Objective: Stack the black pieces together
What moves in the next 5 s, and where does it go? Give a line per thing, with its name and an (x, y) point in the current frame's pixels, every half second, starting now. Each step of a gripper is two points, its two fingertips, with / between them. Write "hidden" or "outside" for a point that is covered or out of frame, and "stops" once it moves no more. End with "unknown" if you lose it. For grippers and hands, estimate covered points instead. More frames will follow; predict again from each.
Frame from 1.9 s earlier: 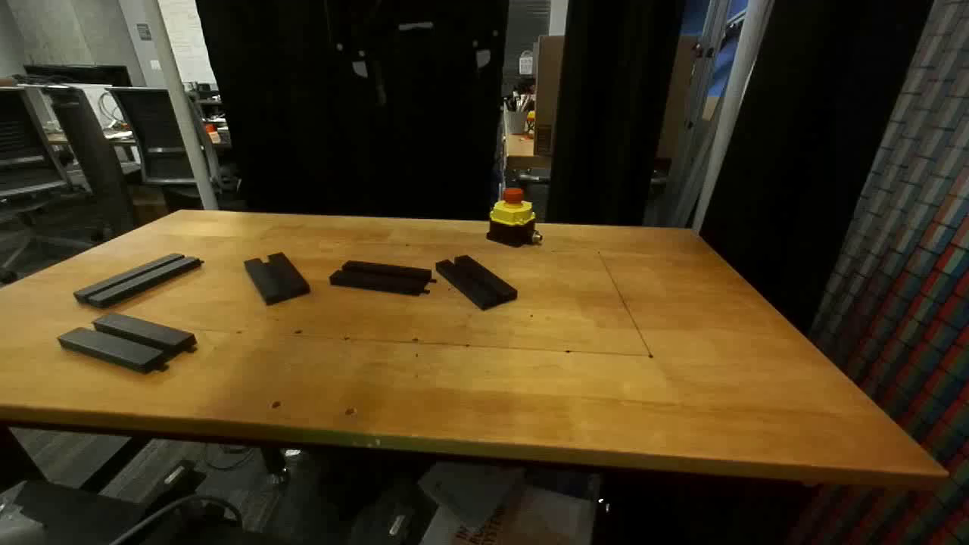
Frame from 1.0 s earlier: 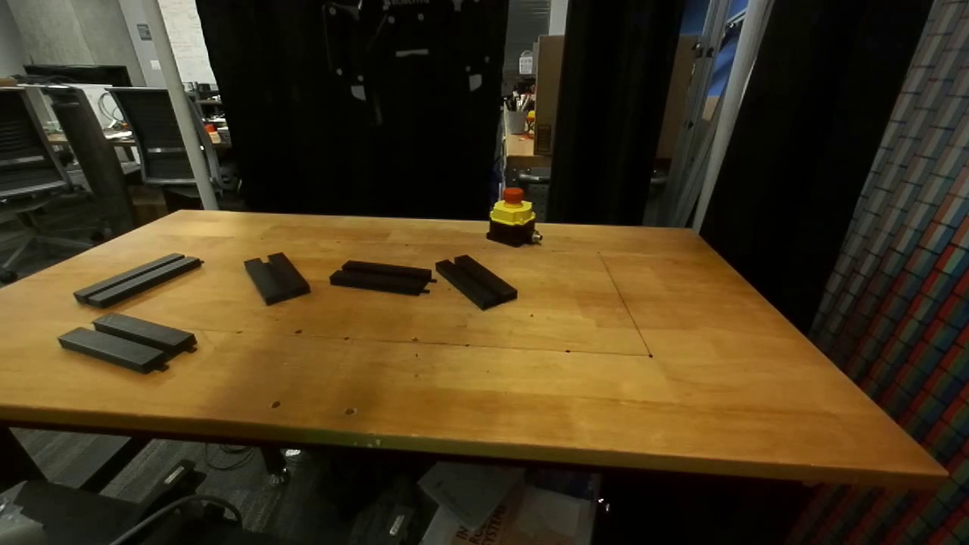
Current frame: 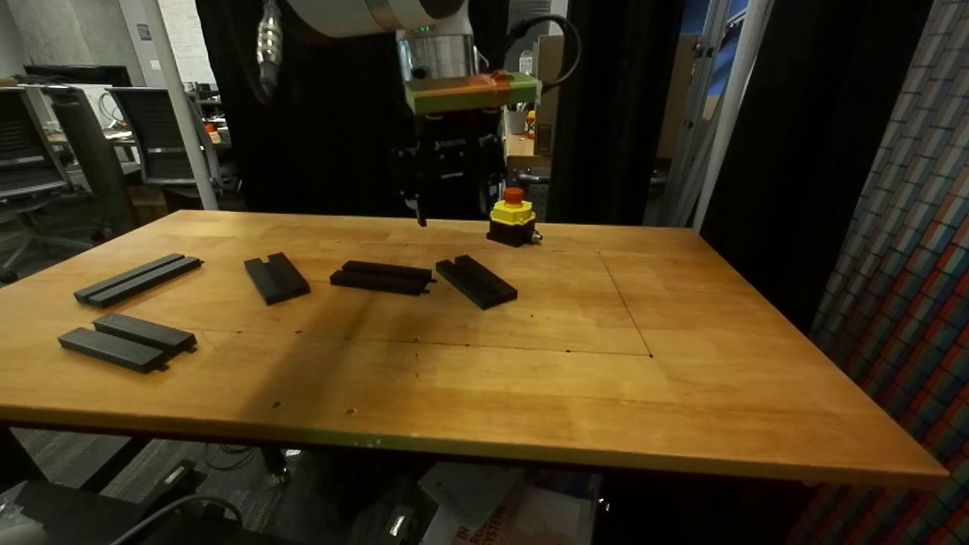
black grooved track piece: (475, 282) (475, 282) (475, 282) (475, 282) (471, 273) (466, 263) (455, 253) (400, 243) (367, 255) (366, 262) (372, 265)
gripper: (486, 213)/(428, 226) (504, 249)/(452, 263) (509, 272)/(460, 287) (510, 279)/(464, 294) (508, 283)/(469, 296) (504, 279)/(471, 290) (481, 253)/(448, 266) (428, 240)/(397, 256) (387, 255)/(361, 273) (394, 256)/(374, 275) (397, 259)/(379, 279)

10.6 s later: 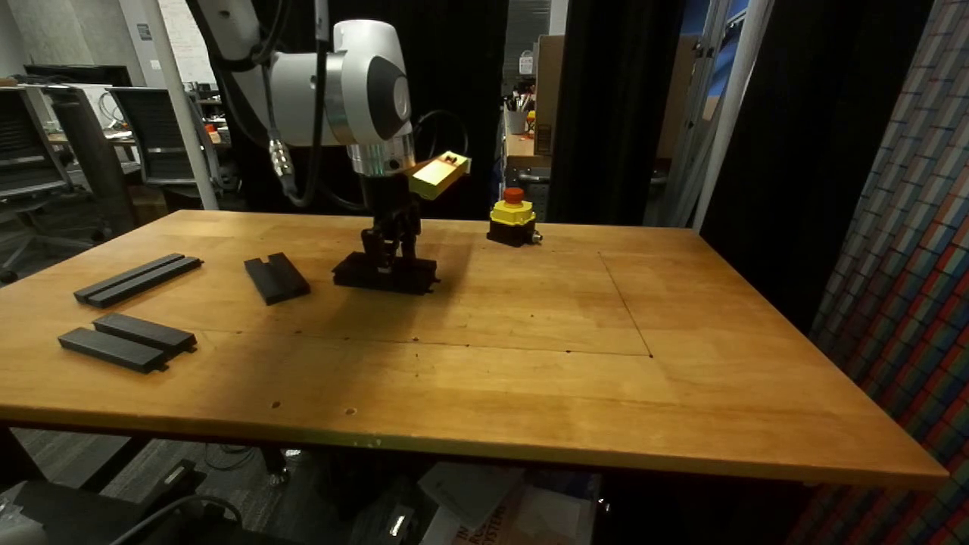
gripper: (409, 265)/(393, 284) (409, 264)/(393, 284) (407, 262)/(385, 287) (374, 234)/(343, 257) (290, 195)/(236, 212) (268, 199)/(204, 211) (291, 236)/(231, 246) (299, 263)/(241, 276) (302, 261)/(246, 278) (306, 270)/(251, 288) (307, 276)/(260, 292)

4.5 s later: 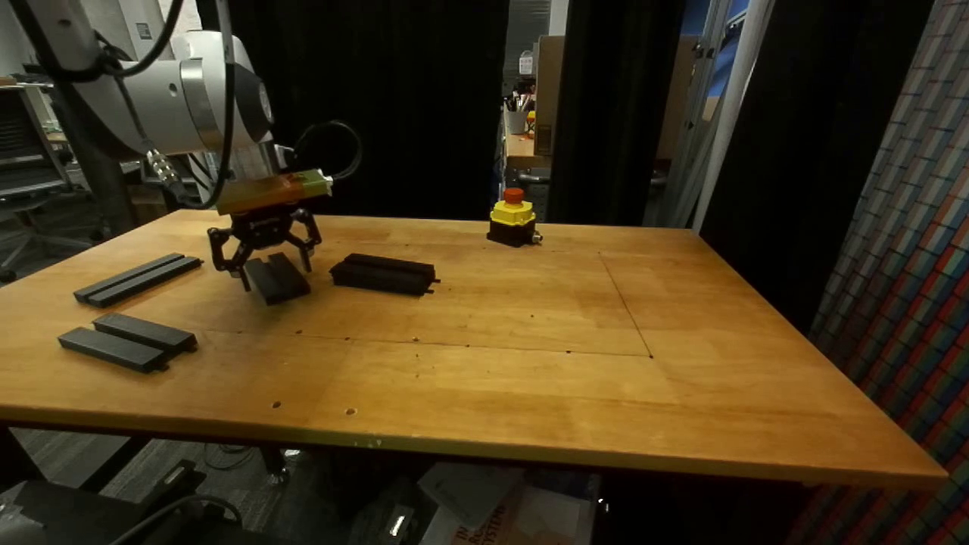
black grooved track piece: (277, 279) (279, 278) (282, 272) (278, 237) (299, 224) (333, 237) (362, 252) (372, 259) stops
gripper: (307, 271)/(252, 289) (306, 276)/(262, 291) (305, 271)/(266, 285) (297, 233)/(258, 247) (325, 214)/(292, 230) (364, 233)/(340, 250) (390, 246)/(374, 263) (394, 257)/(377, 275) stops

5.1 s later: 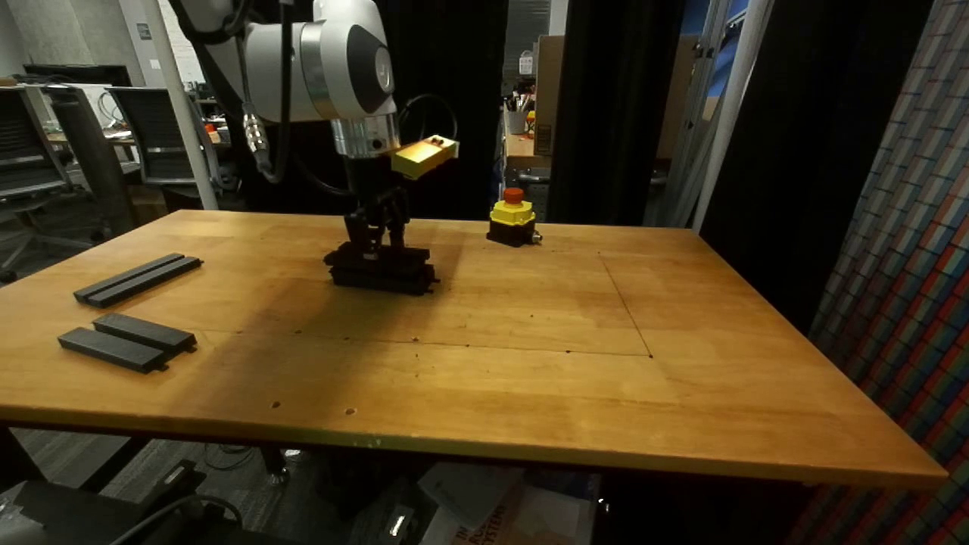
gripper: (399, 254)/(381, 271) (400, 257)/(382, 274) (402, 258)/(384, 276) (402, 259)/(384, 276) (404, 258)/(386, 275) (406, 255)/(384, 276) (406, 251)/(379, 274) (376, 224)/(341, 244) (291, 209)/(234, 222) (220, 210)/(145, 210) (196, 210)/(129, 202)

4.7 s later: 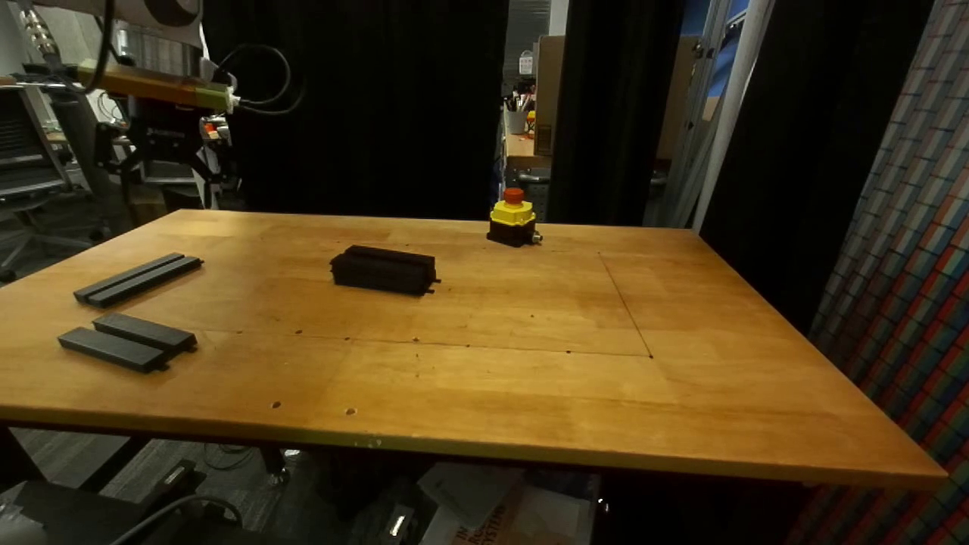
gripper: (208, 207)/(135, 203) (173, 216)/(113, 205) (156, 227)/(114, 215) (176, 234)/(145, 227) (152, 242)/(118, 234) (160, 250)/(125, 243) (166, 265)/(132, 257) (168, 276)/(134, 266) (166, 278)/(140, 269) (165, 278)/(138, 271) (162, 260)/(123, 259)

